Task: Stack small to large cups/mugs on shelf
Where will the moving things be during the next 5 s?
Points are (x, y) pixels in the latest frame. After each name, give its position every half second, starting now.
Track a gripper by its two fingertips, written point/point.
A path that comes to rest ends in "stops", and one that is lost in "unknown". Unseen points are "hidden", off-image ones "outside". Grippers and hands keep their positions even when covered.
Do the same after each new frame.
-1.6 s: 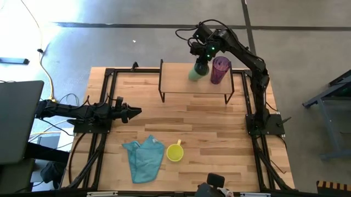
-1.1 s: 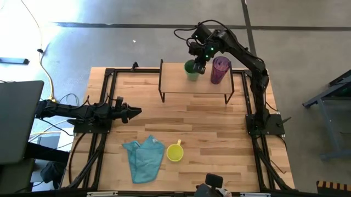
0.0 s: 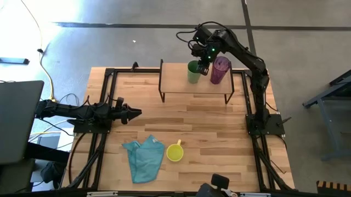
robot's left gripper: (142, 111)/(142, 113) (142, 111)/(142, 113) (142, 111)/(142, 113) (142, 111)/(142, 113) (142, 111)/(142, 113) (142, 111)/(142, 113) (142, 111)/(142, 113) (142, 113)/(141, 115) (142, 121)/(140, 124) (148, 129)/(146, 132) (163, 137)/(163, 142)
robot's right gripper: (199, 67)/(200, 64) (199, 67)/(200, 64) (199, 67)/(200, 64) (198, 68)/(200, 64) (198, 69)/(200, 63) (198, 64)/(200, 58) (203, 58)/(204, 51) (211, 79)/(209, 72) (213, 98)/(210, 91) (212, 101)/(210, 94) (214, 102)/(212, 96)

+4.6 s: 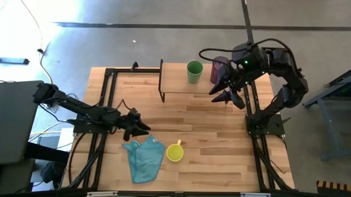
yellow mug: (175, 152) (175, 152) (175, 152) (175, 152) (175, 152) (175, 152) (175, 152) (173, 152) (173, 151) (182, 140) (181, 134)
robot's left gripper: (151, 130)/(149, 134) (165, 139)/(165, 144) (172, 142)/(172, 148) (180, 142)/(179, 149) (172, 154)/(169, 160) (173, 154)/(171, 161) (175, 159)/(172, 166) (175, 159)/(173, 166) (171, 159)/(170, 161) (181, 150)/(181, 151) (183, 139)/(183, 139)
robot's right gripper: (212, 101)/(210, 95) (215, 103)/(213, 97) (218, 105)/(216, 99) stops

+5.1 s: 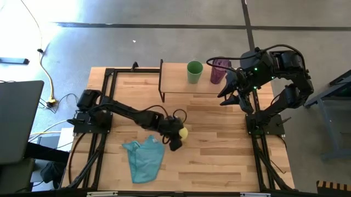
robot's left gripper: (182, 137)/(182, 137) (181, 138)/(181, 138) (178, 137)/(179, 139) (180, 137)/(182, 141) (186, 133)/(188, 140) (185, 128)/(183, 133) (185, 125)/(182, 129) (185, 127)/(183, 131) (183, 128)/(183, 128) (182, 123)/(182, 124) (182, 125)/(182, 126)

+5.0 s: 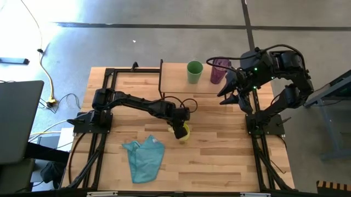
yellow mug: (180, 131) (182, 132) (182, 132) (182, 132) (182, 132) (184, 133) (185, 135) (183, 130) (182, 123) (180, 117) (180, 102)
robot's left gripper: (182, 125)/(182, 126) (182, 125)/(183, 129) (189, 123)/(188, 129) (189, 124)/(186, 128) (193, 126)/(189, 131) (193, 128)/(189, 132) (192, 128)/(192, 129) (186, 121)/(186, 121) (184, 116)/(184, 116) (181, 109)/(181, 109) (178, 92)/(178, 92)

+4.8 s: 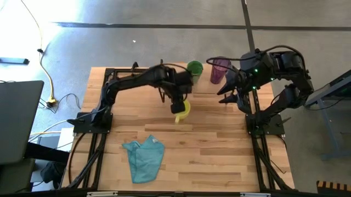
yellow mug: (182, 109) (177, 91) (174, 77) (174, 75) stops
robot's left gripper: (181, 100)/(181, 100) (176, 83)/(176, 83) (172, 69)/(172, 69) (170, 64)/(170, 64) stops
robot's right gripper: (219, 102)/(217, 95) (225, 103)/(222, 95) (227, 103)/(224, 95) stops

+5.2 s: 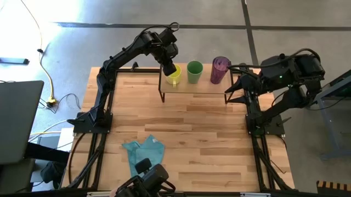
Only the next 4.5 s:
robot's left gripper: (171, 64)/(171, 65) (171, 65)/(171, 65) (171, 64)/(171, 66) (169, 62)/(171, 66) (170, 61)/(172, 65) (172, 62)/(174, 66) (174, 48)/(175, 53) (153, 40)/(154, 46) (135, 49)/(135, 56) (110, 49)/(111, 56)
robot's right gripper: (227, 102)/(225, 94) (227, 102)/(225, 94) (227, 102)/(225, 94) (227, 102)/(225, 94) (228, 102)/(226, 94) (228, 102)/(226, 94) (236, 94)/(235, 85) (259, 69)/(259, 60) stops

